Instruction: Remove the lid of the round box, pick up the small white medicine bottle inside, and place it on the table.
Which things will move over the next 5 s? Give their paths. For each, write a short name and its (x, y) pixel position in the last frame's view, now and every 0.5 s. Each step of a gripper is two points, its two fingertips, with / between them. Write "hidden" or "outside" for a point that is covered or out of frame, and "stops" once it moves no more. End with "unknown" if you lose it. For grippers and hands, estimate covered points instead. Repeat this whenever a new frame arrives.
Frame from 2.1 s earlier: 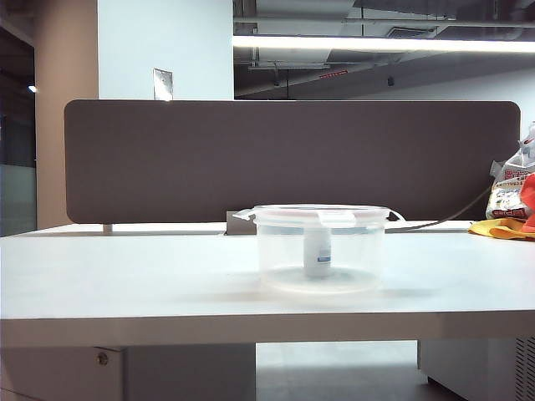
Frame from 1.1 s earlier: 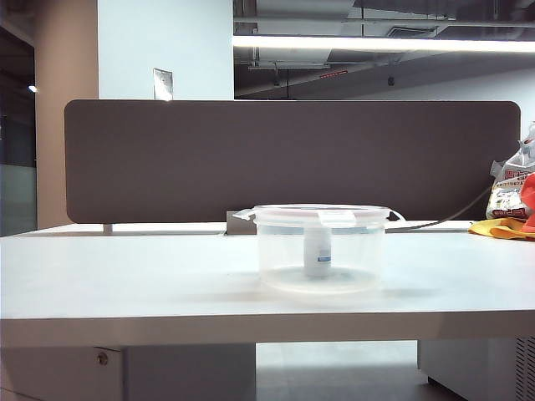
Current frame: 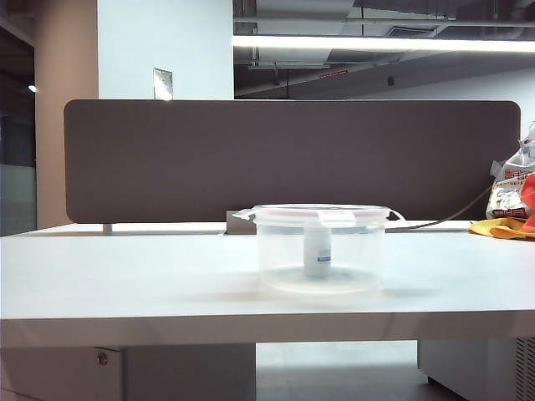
clear round lid with latch tabs: (321, 213) (321, 213) (321, 213) (321, 213) (321, 213) (321, 213) (321, 213) (321, 213) (327, 213) (339, 212) (339, 212)
clear round plastic box: (321, 252) (321, 252) (321, 252) (321, 252) (321, 252) (321, 252) (321, 252) (321, 252) (327, 252) (339, 251) (339, 251)
small white medicine bottle: (317, 249) (317, 249) (317, 249) (317, 249) (317, 249) (317, 249) (317, 249) (317, 249) (321, 249) (329, 248) (329, 248)
robot's left gripper: outside outside outside (128, 99)/(131, 97) (156, 182)/(174, 161) (202, 227)/(221, 183) (230, 226)/(244, 189) (239, 230)/(250, 202) (245, 218)/(248, 210) (239, 232)/(253, 198) (254, 235)/(269, 197)
robot's right gripper: outside outside (503, 34)/(506, 36) outside (460, 6)/(462, 8) outside/(452, 2) (444, 16)/(447, 19) stops

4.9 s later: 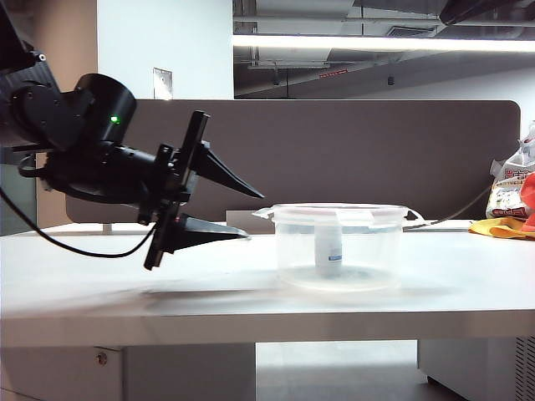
clear round lid with latch tabs: (339, 212) (339, 212) (339, 211) (341, 209) (346, 199) (348, 198) (330, 187) (337, 166) (318, 128) (228, 155) (214, 190)
clear round plastic box: (339, 251) (339, 251) (339, 251) (341, 251) (344, 251) (346, 251) (319, 247) stops
small white medicine bottle: (329, 248) (329, 248) (329, 248) (330, 248) (333, 249) (335, 249) (310, 246) stops
robot's left gripper: (247, 237)/(261, 199) (270, 231)/(283, 194) (276, 219)/(282, 202) (277, 217)/(281, 203) (279, 210)/(281, 204) (281, 201)/(283, 194) (271, 167)/(272, 161) (288, 150)/(289, 144) (266, 112)/(267, 107) (186, 137)/(187, 132) (172, 172)/(174, 168)
robot's right gripper: (443, 19)/(446, 21) (443, 19)/(445, 21) (442, 19)/(445, 21) (442, 19)/(445, 21) (443, 20)/(446, 22) (446, 24)/(448, 27) (446, 25)/(449, 27) (447, 25)/(449, 28) (452, 32)/(454, 35) (456, 39)/(458, 41) (452, 37)/(454, 40)

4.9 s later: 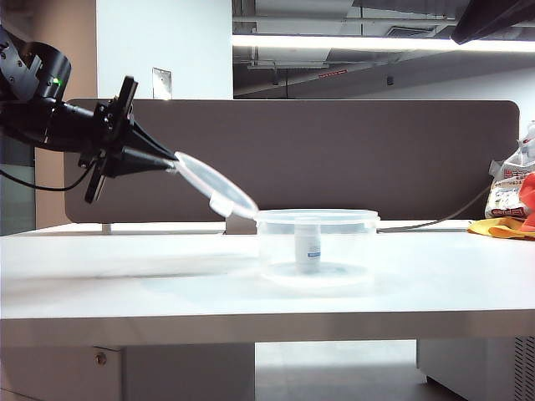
clear round lid with latch tabs: (216, 186) (208, 210) (232, 248) (235, 253) stops
robot's left gripper: (175, 165)/(177, 160) (166, 188)/(170, 180) (157, 204)/(173, 179) (226, 200)/(240, 181) (261, 178)/(277, 166) (273, 179)/(297, 162) (275, 196)/(302, 178) (288, 217)/(317, 206) (295, 216)/(332, 203) (293, 199)/(329, 189) (292, 224)/(329, 215)
robot's right gripper: (454, 39)/(456, 41) (443, 31)/(445, 34) (442, 31)/(445, 33) (444, 38)/(446, 40) (444, 17)/(446, 20) (446, 10)/(449, 12) outside outside outside stops

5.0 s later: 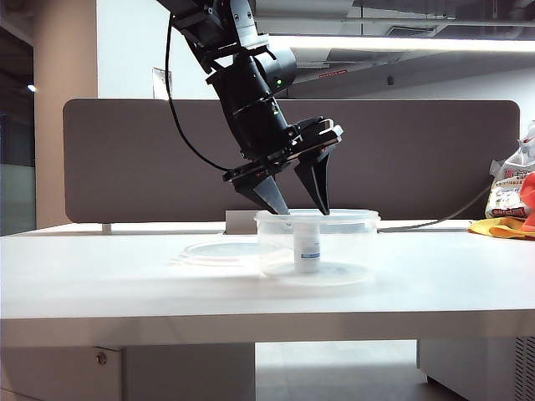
small white medicine bottle: (307, 246) (310, 246) (312, 245) (313, 220) (288, 196) (251, 177) (204, 173) (154, 174) (149, 207) (149, 223) (150, 235)
robot's left gripper: (292, 224)/(329, 215) (301, 230)/(330, 225) (304, 228)/(326, 224) (307, 198)/(325, 195) (282, 182)/(299, 178) (249, 151)/(265, 147) (197, 157)/(213, 154) (145, 158)/(161, 156) (143, 185)/(159, 183) (143, 208)/(159, 207) (142, 216)/(161, 215)

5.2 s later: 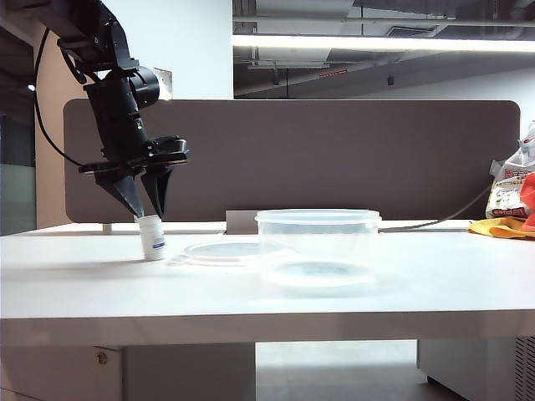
robot's left gripper: (141, 218)/(162, 217) (135, 229)/(175, 224) (139, 181)/(178, 175) (145, 95)/(179, 83) outside outside outside stops

